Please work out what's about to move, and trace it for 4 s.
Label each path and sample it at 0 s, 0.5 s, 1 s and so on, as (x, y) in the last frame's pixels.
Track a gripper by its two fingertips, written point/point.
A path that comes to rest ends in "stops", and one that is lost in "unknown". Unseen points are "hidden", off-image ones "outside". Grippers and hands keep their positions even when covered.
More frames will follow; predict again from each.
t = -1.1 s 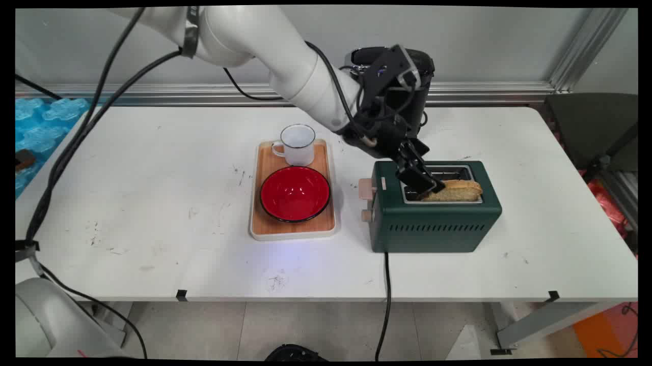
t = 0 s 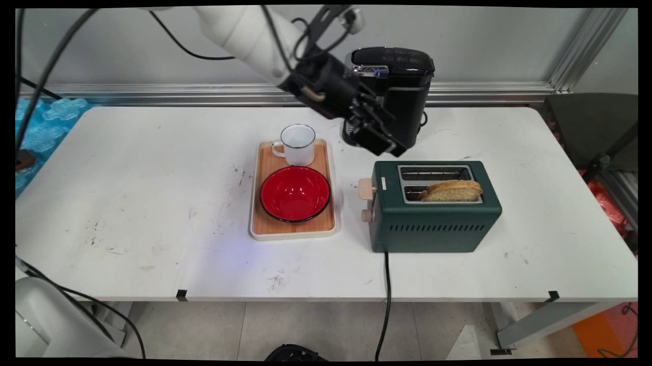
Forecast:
robot gripper: (398, 157)/(405, 148) (371, 157)/(377, 152) (362, 167)/(367, 161) (364, 174)/(369, 169) (367, 183)/(371, 178) (367, 191)/(371, 185) (366, 196)/(370, 191) (364, 199)/(368, 194) (364, 200)/(368, 195)

